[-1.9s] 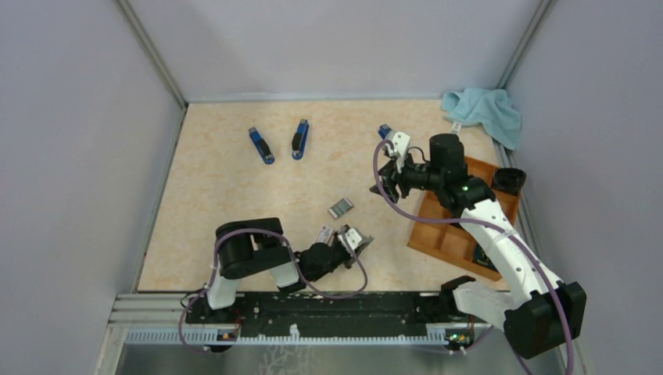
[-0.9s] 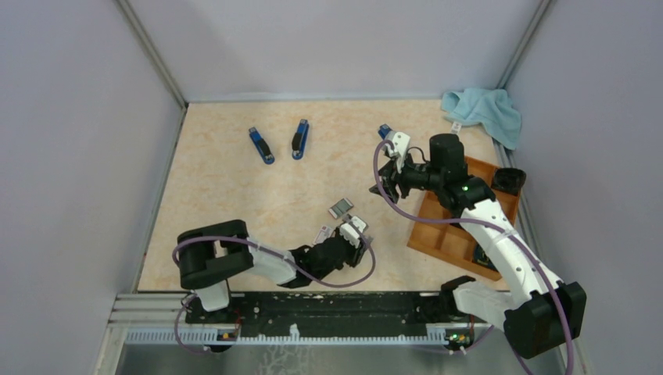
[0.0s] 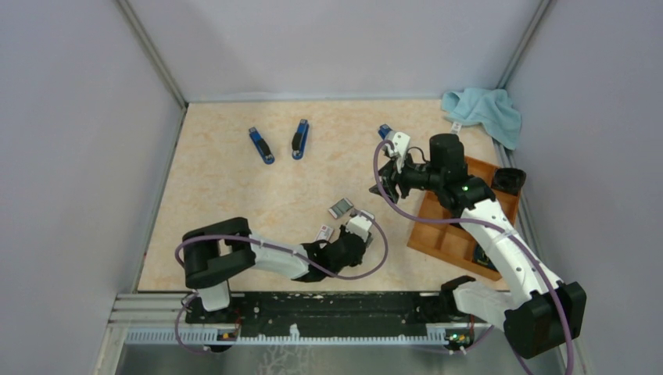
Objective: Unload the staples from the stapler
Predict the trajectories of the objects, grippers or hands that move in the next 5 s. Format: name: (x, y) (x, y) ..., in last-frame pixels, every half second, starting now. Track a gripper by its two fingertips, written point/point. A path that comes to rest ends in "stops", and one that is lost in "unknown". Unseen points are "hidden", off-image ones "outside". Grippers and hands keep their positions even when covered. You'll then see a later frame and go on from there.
robot's right gripper: (370, 188)/(377, 173) (370, 188)/(377, 173) (370, 188)/(377, 173) (377, 187)/(383, 173) (382, 184)/(389, 171) (383, 184)/(389, 171) (383, 185)/(390, 171) (383, 185)/(390, 171) (384, 199)/(384, 181) (387, 209)/(385, 190) (392, 203)/(394, 185)

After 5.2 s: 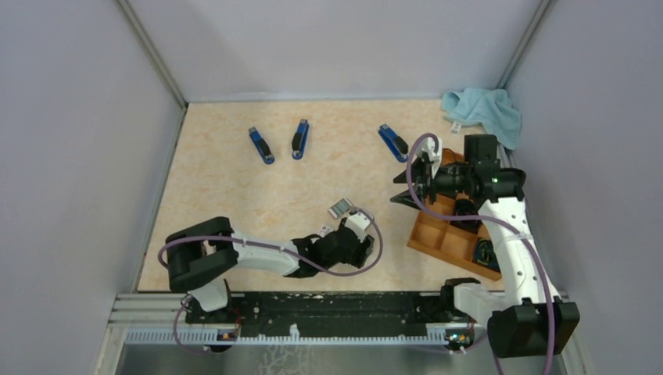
robot's left gripper: (358, 240)/(372, 250) (353, 239)/(367, 249) (351, 240)/(361, 246) (355, 240)/(364, 246) (357, 238)/(363, 242) (360, 238)/(364, 240) (360, 239)/(364, 241) (360, 239)/(364, 241) (360, 239)/(363, 241) (356, 242)/(359, 243) (347, 243)/(350, 245)
robot's right gripper: (391, 197)/(393, 181) (393, 194)/(400, 177) (393, 189)/(402, 174) (393, 189)/(402, 174) (393, 188)/(402, 173) (394, 186)/(402, 172) (400, 187)/(407, 174) (399, 189)/(405, 176) (399, 188)/(406, 174) (396, 191)/(403, 176) (390, 194)/(397, 179)

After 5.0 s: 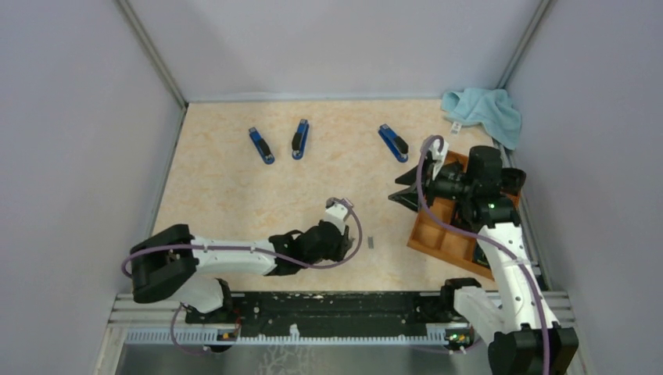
small grey staple strip: (351, 241) (355, 229) (358, 220) (365, 229) (394, 256) (398, 256) stops
robot's left gripper: (348, 242)/(351, 244) (352, 227)/(355, 229) (355, 223)/(357, 225) (355, 221)/(357, 224) (344, 216)/(347, 219) (351, 243)/(359, 247) (362, 244)/(375, 246) (362, 243)/(374, 245) (366, 243)/(371, 244) (354, 244)/(357, 245) (344, 246)/(351, 248)
robot's right gripper: (389, 195)/(395, 180) (376, 206)/(377, 191) (369, 218)/(365, 200) (361, 217)/(357, 204) (362, 196)/(365, 184) (382, 190)/(393, 177) (400, 176)/(415, 165) stops

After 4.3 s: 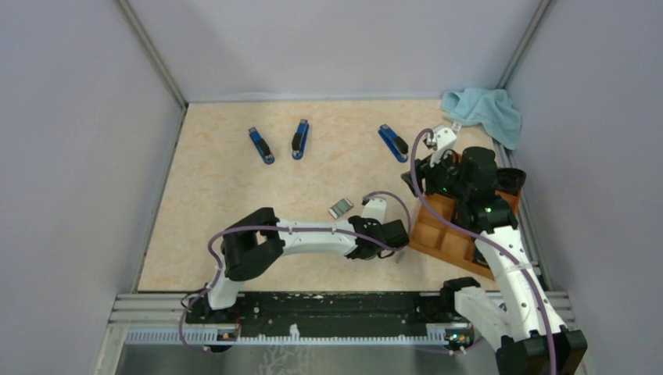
small grey staple strip: hidden hidden hidden hidden hidden (358, 214) (360, 216) (361, 217) (361, 219) (357, 219) (344, 203)
robot's left gripper: (362, 243)/(365, 244) (345, 246)/(350, 248) (347, 248)/(350, 248) (351, 241)/(353, 241) (351, 225)/(352, 226) (357, 219)/(358, 220) (360, 220)/(361, 221) (360, 219)/(360, 220) (361, 219)/(361, 220) (349, 219)/(353, 230) (310, 199)/(329, 209)
robot's right gripper: (403, 174)/(419, 164) (402, 174)/(418, 164) (402, 174)/(417, 164) (388, 182)/(400, 169) (375, 198)/(378, 184) (366, 212)/(365, 195) (360, 215)/(358, 203) (359, 215)/(357, 207) (357, 214)/(356, 210) (356, 213)/(355, 211) (340, 197)/(341, 195)

